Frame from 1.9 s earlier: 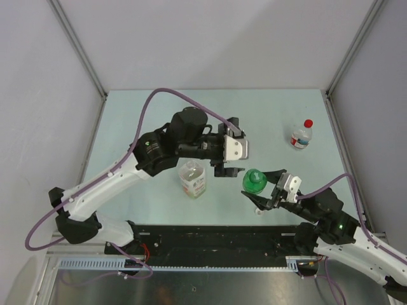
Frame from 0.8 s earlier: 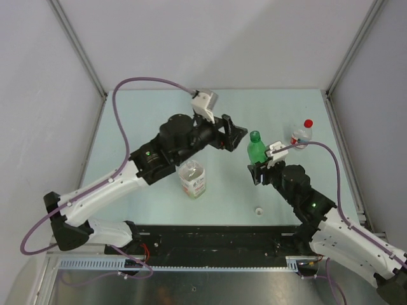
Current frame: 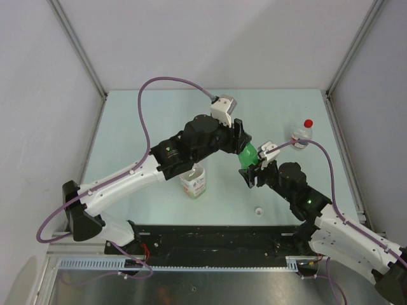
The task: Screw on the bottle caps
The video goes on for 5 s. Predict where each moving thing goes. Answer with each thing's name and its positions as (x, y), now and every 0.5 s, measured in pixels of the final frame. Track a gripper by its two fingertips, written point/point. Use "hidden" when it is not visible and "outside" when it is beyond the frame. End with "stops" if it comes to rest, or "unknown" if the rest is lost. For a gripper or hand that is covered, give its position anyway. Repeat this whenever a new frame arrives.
green bottle: (248, 155) (248, 155) (247, 156) (247, 162) (246, 171) (246, 174) (247, 163) (247, 151) stops
robot's left gripper: (238, 132)/(250, 137) (240, 133)/(251, 137) (243, 135)/(250, 138) (242, 143)/(247, 147) (244, 156)/(247, 163) (243, 163)/(244, 175) (235, 158)/(242, 181) (225, 123)/(246, 134) (231, 127)/(246, 133) (241, 134)/(247, 137) (247, 160)/(247, 167)
robot's right gripper: (241, 169)/(253, 161) (240, 169)/(252, 160) (240, 170)/(252, 161) (240, 176)/(250, 165) (237, 187)/(244, 173) (237, 193)/(241, 177) (236, 178)/(242, 163) (241, 163)/(253, 153) (241, 162)/(254, 152) (241, 165)/(253, 154) (237, 189)/(242, 173)

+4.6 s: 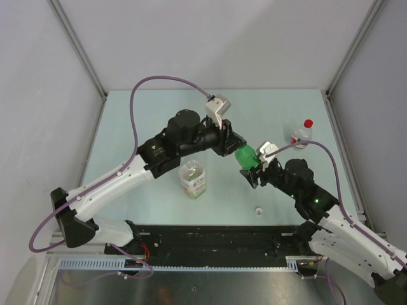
green bottle: (247, 156) (248, 152) (250, 148) (251, 144) (249, 147) (248, 155) (249, 171) (250, 172) (250, 156) (249, 153) (250, 151)
robot's left gripper: (242, 139)/(246, 143) (248, 165)/(247, 176) (238, 155)/(243, 180) (228, 122)/(248, 133) (241, 125)/(251, 129) (245, 136)/(250, 140) (253, 171)/(251, 179) (250, 156)/(252, 181) (235, 131)/(249, 147) (243, 131)/(254, 136) (245, 133)/(253, 137)
robot's right gripper: (241, 169)/(252, 158) (237, 195)/(240, 178) (238, 172)/(246, 157) (246, 158)/(259, 149) (245, 160)/(258, 151) (242, 169)/(254, 158) (236, 198)/(239, 181) (238, 185)/(244, 168) (244, 168)/(255, 157) (245, 167)/(257, 156) (247, 166)/(259, 156)

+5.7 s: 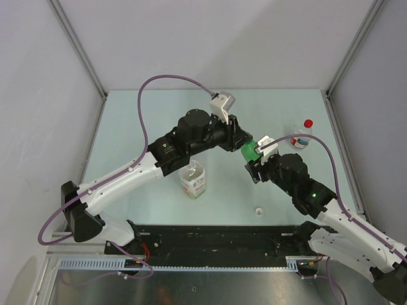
green bottle: (251, 150) (246, 175) (242, 199) (244, 164) (245, 147) (245, 147) (245, 147) (245, 151) (245, 177) (249, 174) (252, 154)
robot's left gripper: (246, 134)/(251, 136) (245, 157)/(246, 164) (239, 179)/(229, 207) (225, 146)/(235, 172) (220, 126)/(237, 142) (232, 124)/(245, 133) (236, 127)/(246, 135) (241, 133)/(246, 138) (246, 169)/(244, 178) (245, 155)/(243, 183) (231, 127)/(245, 147)
robot's right gripper: (247, 165)/(259, 155) (237, 185)/(244, 170) (236, 210)/(232, 191) (235, 175)/(241, 158) (240, 160)/(252, 149) (241, 161)/(252, 150) (241, 161)/(252, 150) (241, 164)/(252, 152) (238, 196)/(240, 178) (239, 189)/(243, 171) (246, 165)/(258, 154)

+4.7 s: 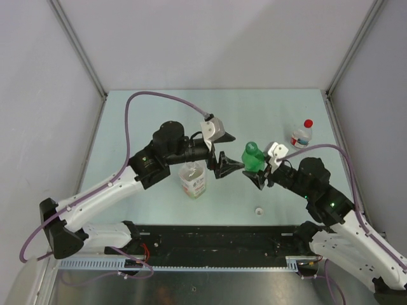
green bottle: (253, 158) (251, 151) (251, 151) (250, 151) (249, 170) (245, 194) (243, 196) (240, 183) (239, 176) (228, 139) (184, 131)
robot's left gripper: (236, 140)/(245, 164) (232, 120)/(248, 138) (241, 126)/(255, 138) (247, 132)/(252, 136) (250, 156)/(251, 164) (240, 194)/(235, 203) (245, 188)/(228, 215) (250, 169)/(243, 198) (248, 170)/(246, 185) (234, 125)/(242, 136) (173, 103)/(184, 104)
robot's right gripper: (244, 170)/(253, 156) (247, 165)/(259, 154) (247, 165)/(258, 154) (246, 165)/(258, 153) (243, 182)/(250, 167) (245, 210)/(243, 192) (241, 209)/(238, 190) (236, 193)/(238, 175) (236, 189)/(240, 171) (242, 172)/(258, 153) (266, 152)/(290, 148)

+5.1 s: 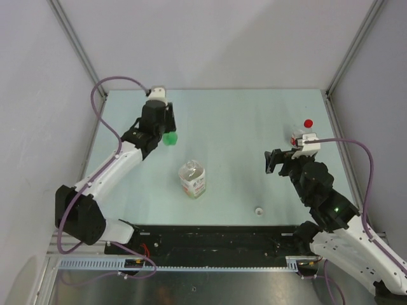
green bottle: (168, 133) (167, 156) (168, 159) stops
white bottle cap: (259, 211) (259, 211) (259, 211) (259, 211) (259, 211) (259, 211) (259, 211) (257, 209) (246, 191) (237, 175) (233, 180)
robot's left gripper: (162, 120)/(173, 120) (160, 144)/(170, 142) (162, 147)/(172, 145) (157, 144)/(178, 142) (157, 134)/(178, 133) (185, 141)/(203, 149) (199, 151)/(214, 164) (205, 159)/(218, 173) (207, 155)/(219, 169) (230, 164)/(233, 182) (233, 171)/(231, 187)
robot's right gripper: (266, 152)/(291, 149) (263, 153)/(288, 149) (264, 153)/(289, 149) (265, 153)/(289, 151) (259, 171)/(281, 171) (260, 201)/(272, 203) (261, 210)/(267, 211) (260, 210)/(262, 210) (247, 186)/(247, 186) (239, 170)/(239, 170) (234, 173)/(234, 173)

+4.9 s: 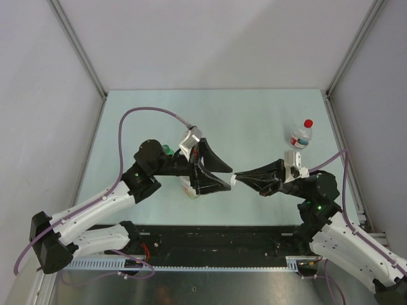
white bottle cap: (233, 180) (233, 179) (232, 179) (231, 179) (230, 175) (222, 158) (197, 153) (179, 156) (175, 156) (174, 156) (172, 157)
clear bottle with white label: (193, 179) (193, 179) (193, 179) (193, 179) (193, 179) (193, 179) (193, 179) (193, 179) (193, 178) (186, 179) (185, 171)
robot's left gripper: (232, 171)/(231, 187) (235, 175)/(233, 187) (235, 178)/(233, 187) (235, 178)/(234, 185) (233, 176)/(233, 182) (223, 158)/(226, 163) (195, 153)/(201, 155) (175, 158)/(182, 158) (172, 157)/(178, 158) (171, 157)/(178, 158) (169, 158)/(175, 159)
robot's right gripper: (234, 173)/(234, 173) (234, 173)/(234, 173) (232, 174)/(232, 174) (232, 173)/(232, 173) (232, 173)/(232, 170) (235, 179)/(242, 155) (217, 192)/(225, 170) (197, 194)/(211, 176) (191, 193)/(206, 176) (184, 196)/(197, 179) (180, 185)/(195, 172)

